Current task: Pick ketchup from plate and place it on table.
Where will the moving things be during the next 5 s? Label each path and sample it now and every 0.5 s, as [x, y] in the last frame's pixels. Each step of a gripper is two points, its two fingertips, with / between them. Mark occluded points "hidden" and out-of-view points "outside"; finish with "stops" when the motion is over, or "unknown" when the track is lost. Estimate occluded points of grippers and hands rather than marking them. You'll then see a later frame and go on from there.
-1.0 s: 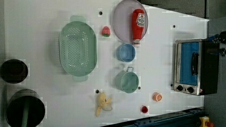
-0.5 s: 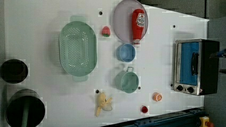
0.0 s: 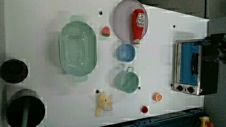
red ketchup bottle: [138, 26] [138, 26] [138, 26] [138, 26] [137, 26] [139, 25] [141, 23] [159, 25] [189, 27] [190, 48] [168, 66]
black robot gripper: [194, 44]/[205, 60] [156, 45]/[168, 52] [147, 40]/[159, 45] [138, 33]/[149, 37] [130, 30]/[142, 33] [130, 28]/[142, 31] [134, 25]/[145, 28] [150, 27]/[161, 30] [178, 28]/[188, 31] [179, 49]/[189, 51] [159, 66]/[169, 68]

